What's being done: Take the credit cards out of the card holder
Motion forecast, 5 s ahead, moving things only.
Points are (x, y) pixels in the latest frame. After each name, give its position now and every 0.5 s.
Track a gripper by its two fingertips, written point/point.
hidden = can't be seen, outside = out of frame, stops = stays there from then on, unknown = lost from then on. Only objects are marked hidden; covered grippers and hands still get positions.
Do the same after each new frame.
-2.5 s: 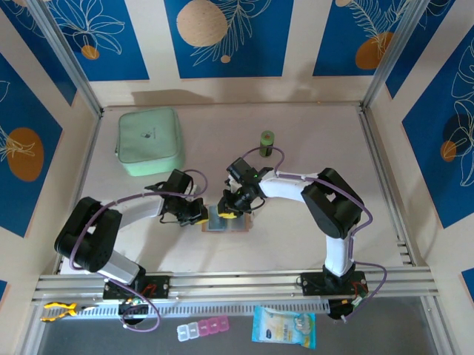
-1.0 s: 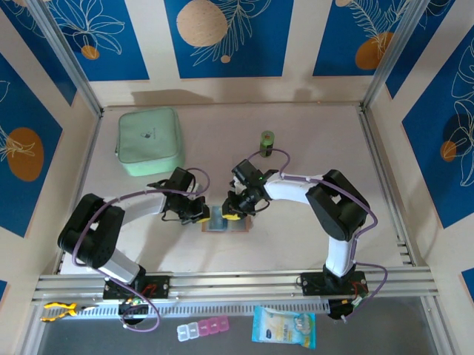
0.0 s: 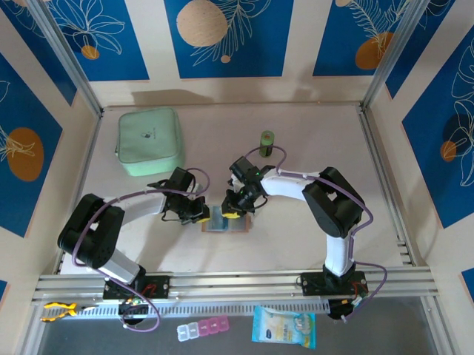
blue credit card: (219, 218) (219, 218) (219, 218) (219, 218) (219, 218) (223, 217) (235, 210) (248, 193) (249, 181) (247, 172) (246, 169)
robot's right gripper: (228, 209)/(232, 210) (229, 209)/(233, 210) (232, 210)/(236, 211) (229, 210)/(233, 211) (227, 210)/(229, 211) (231, 209)/(231, 209) (244, 205)/(244, 205) (259, 188)/(259, 187) (259, 151)/(259, 150) (258, 157)/(259, 155) (257, 152)/(259, 149)

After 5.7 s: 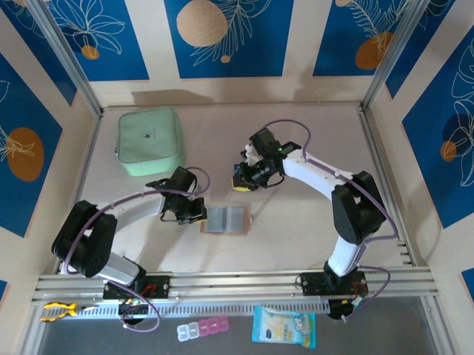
robot's left gripper: (205, 218)/(206, 218) (203, 225)/(204, 224) (203, 225)/(204, 224) (203, 225)/(204, 224) (204, 220)/(206, 220) (203, 215)/(209, 213) (209, 215)/(215, 212) (211, 216)/(218, 214) (211, 217)/(217, 215) (213, 216)/(219, 214) (229, 217)/(241, 213)
robot's right gripper: (238, 182)/(241, 183) (224, 199)/(228, 201) (220, 212)/(225, 213) (224, 214)/(228, 215) (226, 215)/(230, 216) (226, 214)/(229, 215) (227, 214)/(229, 215) (226, 214)/(228, 215) (226, 215)/(228, 215) (228, 207)/(232, 209) (249, 193)/(254, 195)

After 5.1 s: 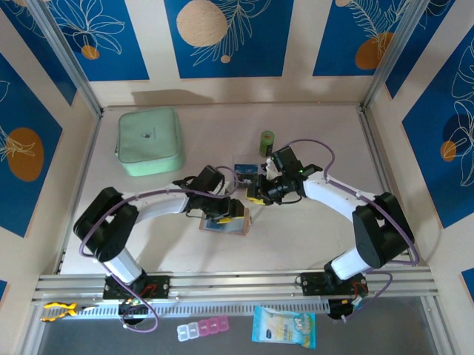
robot's left gripper: (232, 219)/(244, 216) (223, 211)/(237, 208) (203, 219)/(214, 216) (207, 221)/(215, 218) (213, 216)/(214, 215) (212, 218)/(212, 218) (212, 218)/(213, 218) (209, 217)/(210, 216) (211, 217)/(212, 217) (210, 218)/(212, 217) (215, 211)/(215, 211)
robot's right gripper: (251, 191)/(256, 194) (250, 196)/(255, 199) (235, 201)/(240, 203) (233, 201)/(237, 203) (229, 201)/(233, 203) (226, 208)/(230, 210) (226, 210)/(230, 212) (226, 211)/(229, 213) (227, 211)/(231, 212) (231, 211)/(236, 212) (232, 207)/(237, 208)

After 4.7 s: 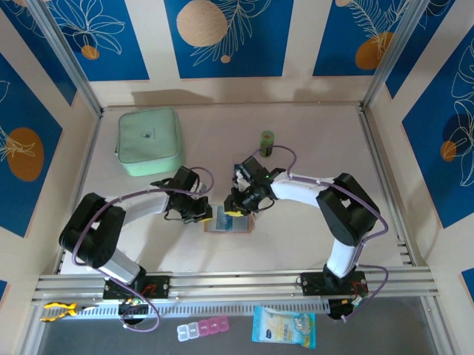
blue credit card: (224, 218) (224, 218) (224, 218) (224, 218) (225, 218) (228, 218) (233, 211) (239, 204) (243, 188) (246, 167) (247, 165)
robot's right gripper: (229, 206)/(234, 207) (233, 208)/(237, 210) (233, 211)/(237, 213) (234, 211)/(238, 213) (233, 212)/(236, 214) (237, 211)/(238, 212) (244, 208)/(244, 208) (247, 197)/(247, 197) (257, 177)/(257, 177) (260, 153)/(260, 153) (261, 157)/(262, 155)

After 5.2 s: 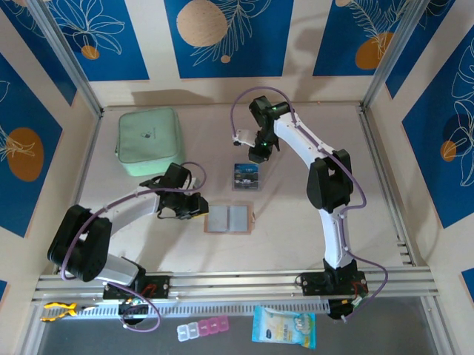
robot's left gripper: (204, 212)/(207, 211) (203, 213)/(207, 212) (205, 214)/(207, 213) (206, 219)/(206, 219) (205, 221)/(206, 221) (205, 221)/(206, 221) (205, 221)/(206, 221) (205, 221)/(206, 221) (205, 221)/(205, 221) (209, 212)/(211, 211) (215, 214)/(220, 212)
robot's right gripper: (260, 156)/(262, 153) (254, 149)/(256, 148) (248, 171)/(249, 172) (231, 192)/(235, 193) (227, 204)/(232, 206) (220, 209)/(225, 210) (221, 213)/(226, 214) (225, 213)/(230, 214) (228, 214)/(233, 215) stops

